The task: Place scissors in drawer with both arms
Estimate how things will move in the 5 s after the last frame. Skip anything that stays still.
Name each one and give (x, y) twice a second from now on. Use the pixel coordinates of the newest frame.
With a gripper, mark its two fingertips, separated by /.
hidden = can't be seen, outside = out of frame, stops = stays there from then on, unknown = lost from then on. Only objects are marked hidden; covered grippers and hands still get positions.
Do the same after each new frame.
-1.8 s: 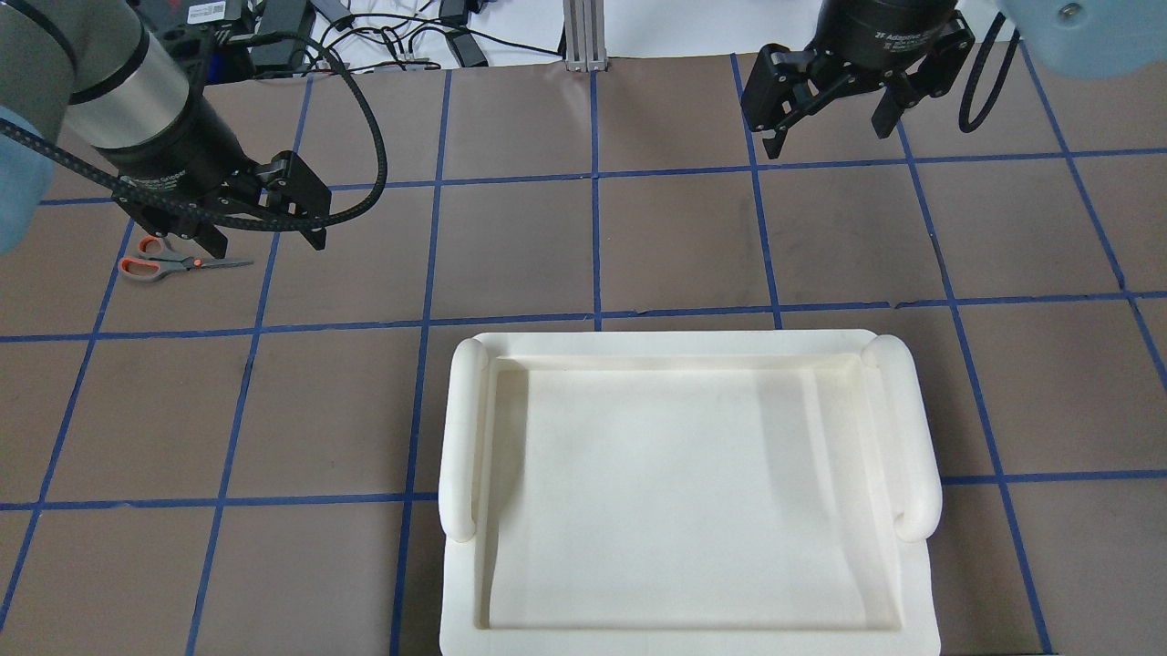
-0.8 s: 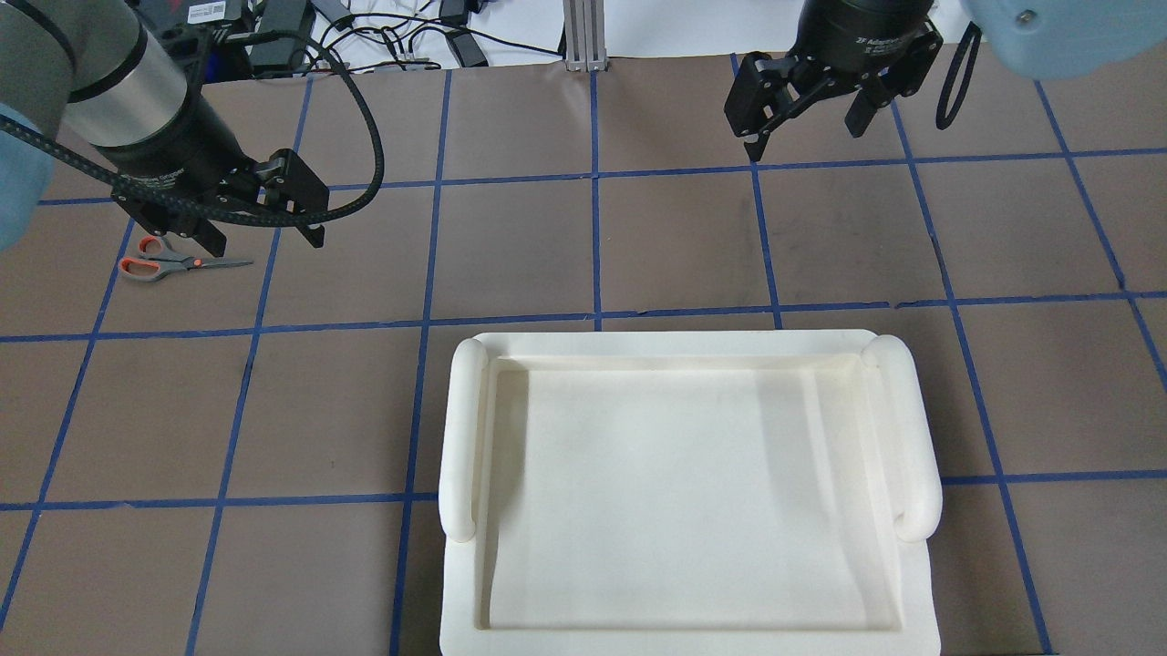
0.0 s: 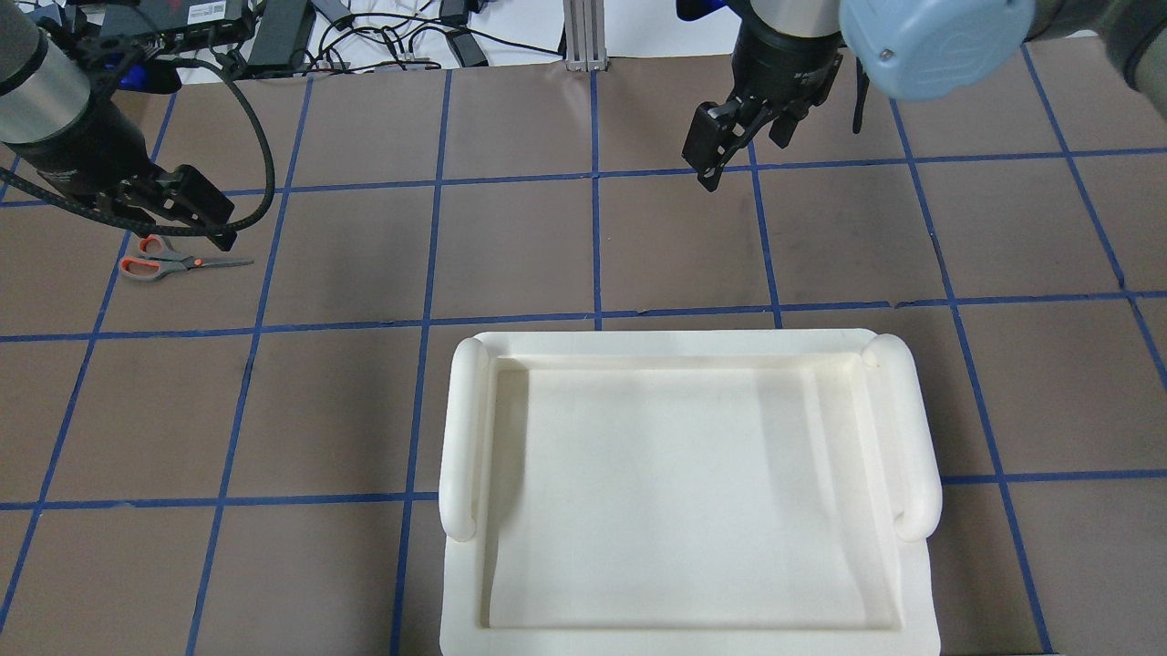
robot's left gripper: (154, 232)/(228, 245) (136, 221)/(201, 251) (145, 217)/(189, 259) (133, 223)/(150, 275) (138, 227)/(141, 281) (155, 220)/(152, 272) (175, 229)/(169, 278) (185, 236)/(177, 284) (187, 237)/(177, 283) (188, 248)/(182, 273) (184, 249)/(179, 266)
robot's right gripper: (708, 185)/(773, 145) (683, 208)/(739, 164) (678, 243)/(708, 187) (660, 303)/(669, 247) (645, 339)/(653, 287) (651, 356)/(649, 304) (656, 363)/(648, 311) (655, 368)/(648, 317) (655, 369)/(647, 320) (654, 368)/(646, 319) (650, 359)/(642, 309)

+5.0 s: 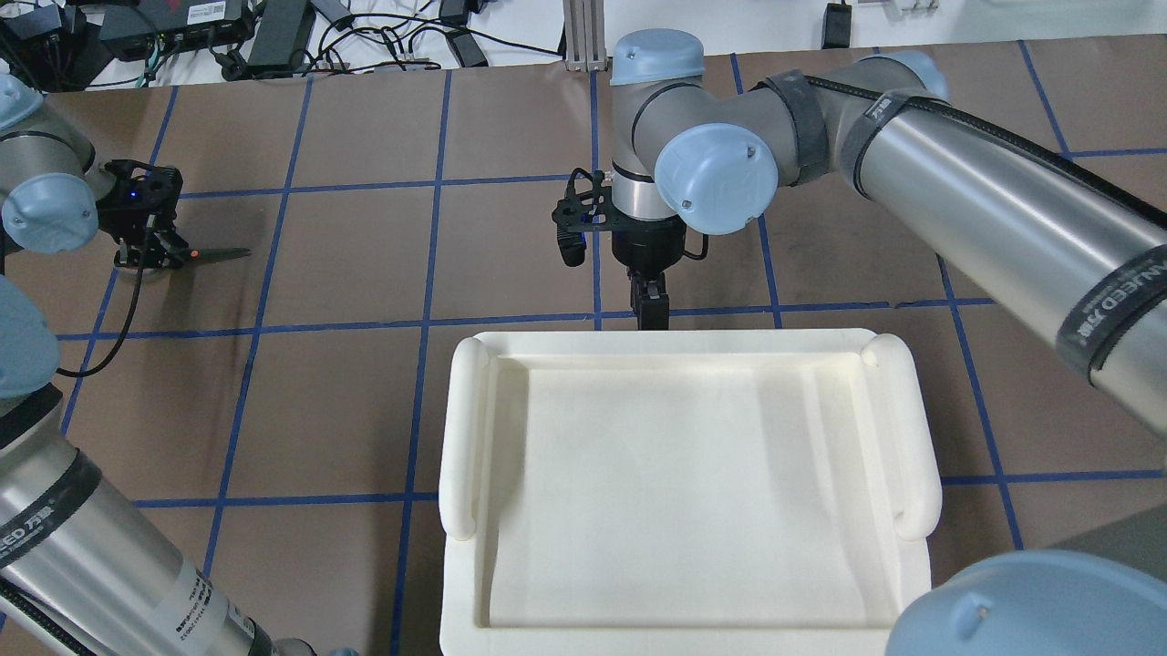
orange-handled scissors: (177, 255) (182, 245) (188, 235) (193, 225) (207, 220) (223, 216) (240, 214) (256, 212) (271, 208) (288, 204) (321, 201)
wooden drawer with white handle: hidden hidden hidden (653, 363) (653, 341) (652, 322) (651, 312) (650, 303) stops
robot's left gripper: (184, 248)/(179, 265) (181, 234)/(176, 252) (188, 225)/(183, 242) (197, 220)/(192, 238) (218, 216)/(214, 234) (235, 210)/(231, 229) (254, 207)/(250, 225) (269, 205)/(265, 224) (277, 205)/(273, 223) (298, 199)/(295, 218) (329, 195)/(327, 214)
robot's right gripper: (650, 358)/(642, 308) (651, 339)/(642, 287) (654, 321)/(643, 269) (648, 302)/(638, 250) (646, 276)/(635, 225) (649, 256)/(638, 205) (643, 243)/(633, 191) (641, 238)/(631, 187) (636, 231)/(629, 178) (632, 195)/(640, 136) (671, 173)/(704, 112)

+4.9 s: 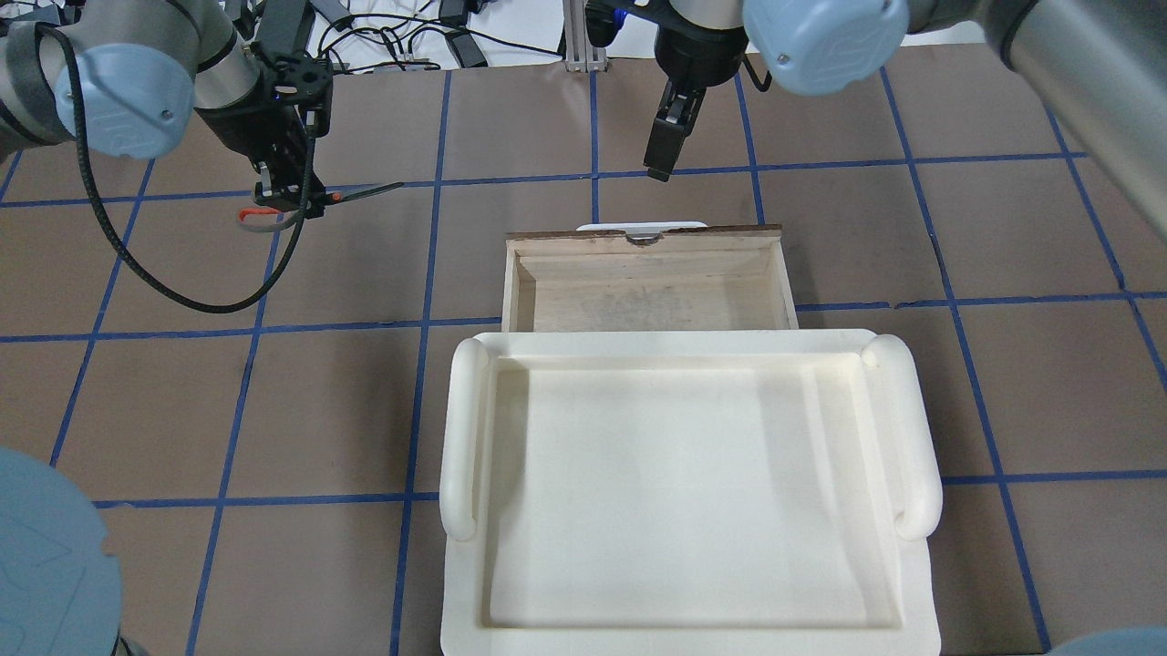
orange-handled scissors: (308, 202) (362, 199) (454, 219) (531, 257) (570, 286) (595, 300) (607, 311) (607, 318) stops
robot's left gripper: (320, 196)/(318, 215) (373, 194)/(372, 214) (463, 207)/(462, 228) (545, 258)/(543, 280) (577, 281)/(576, 303) (600, 296)/(600, 318) (609, 302)/(611, 325) (601, 280)/(606, 326) (537, 232)/(566, 277) (393, 177)/(455, 209) (287, 176)/(366, 184)
robot's right gripper: (659, 175)/(686, 113) (719, 171)/(772, 112) (719, 168)/(793, 124) (707, 168)/(792, 137) (710, 167)/(800, 145) (730, 159)/(823, 138) (761, 158)/(856, 140) (782, 156)/(879, 143) stops

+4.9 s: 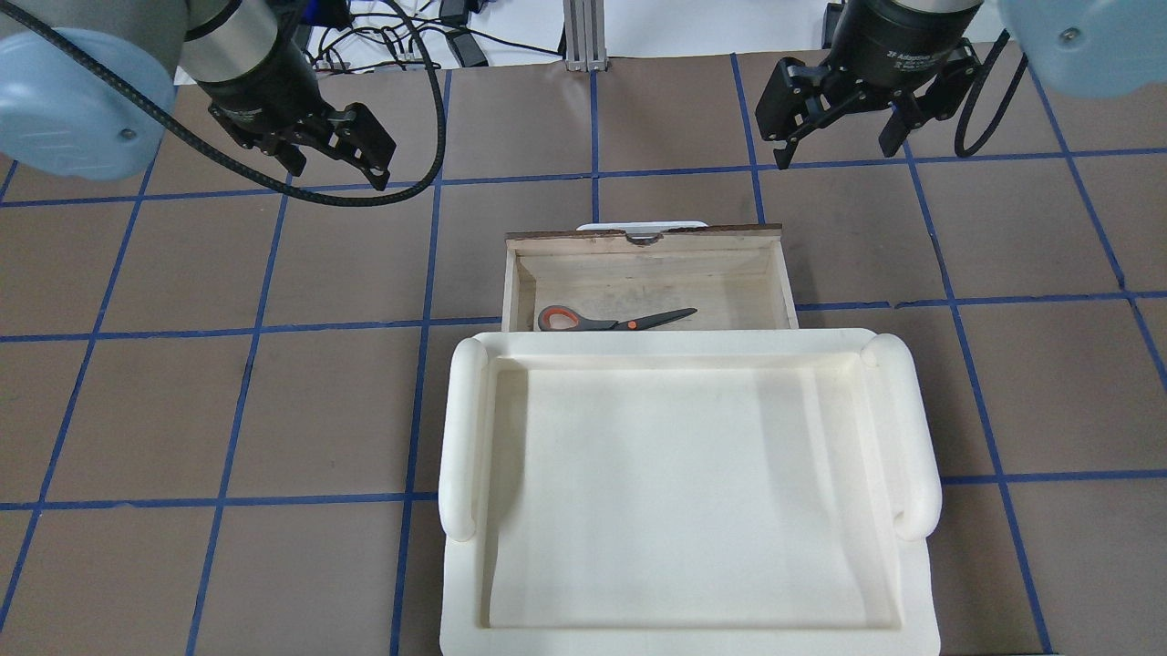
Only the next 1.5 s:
robot's left gripper: (308, 172)/(384, 185) (255, 200)/(339, 197) (252, 223)/(339, 214) (244, 223)/(333, 213)

